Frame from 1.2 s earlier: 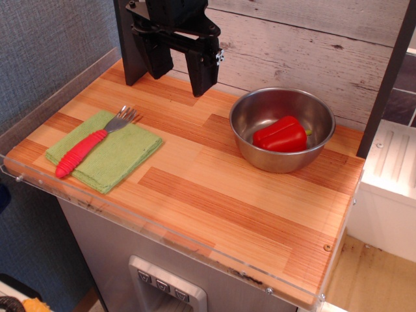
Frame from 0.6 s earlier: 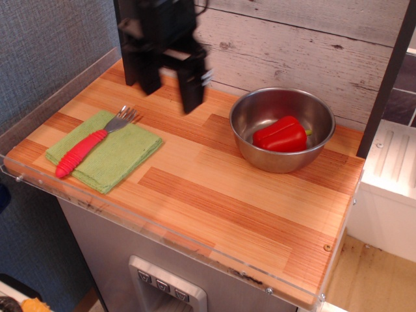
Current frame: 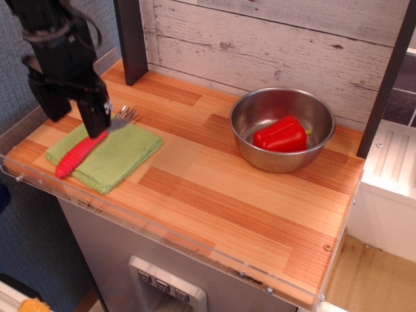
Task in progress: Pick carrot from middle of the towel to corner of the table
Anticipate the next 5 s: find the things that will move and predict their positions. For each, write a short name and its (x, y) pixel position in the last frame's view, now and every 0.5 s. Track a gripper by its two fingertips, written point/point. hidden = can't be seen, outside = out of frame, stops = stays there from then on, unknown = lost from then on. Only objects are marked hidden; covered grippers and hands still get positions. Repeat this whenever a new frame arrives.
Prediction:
fork with red handle: (94, 141) (94, 141) (94, 141) (94, 141) (94, 141) (94, 142) (118, 137) (175, 126) (211, 121) (216, 124) (216, 124)
steel bowl: (282, 129) (282, 129) (282, 129) (282, 129) (282, 129) (282, 129) (282, 129) (282, 129) (283, 131) (288, 135) (294, 138)
red bell pepper: (281, 136) (281, 136) (281, 136) (281, 136) (281, 136) (281, 136) (281, 136) (281, 136) (282, 137) (286, 140) (293, 145)
black robot gripper: (59, 118)/(98, 135) (63, 121)/(99, 137) (60, 127)/(95, 143) (58, 136)/(94, 151) (66, 142)/(94, 155) (74, 148)/(91, 155) (98, 143)/(115, 150) (157, 130)/(174, 137) (195, 123)/(214, 129) (198, 116)/(224, 125) (192, 98)/(229, 112)

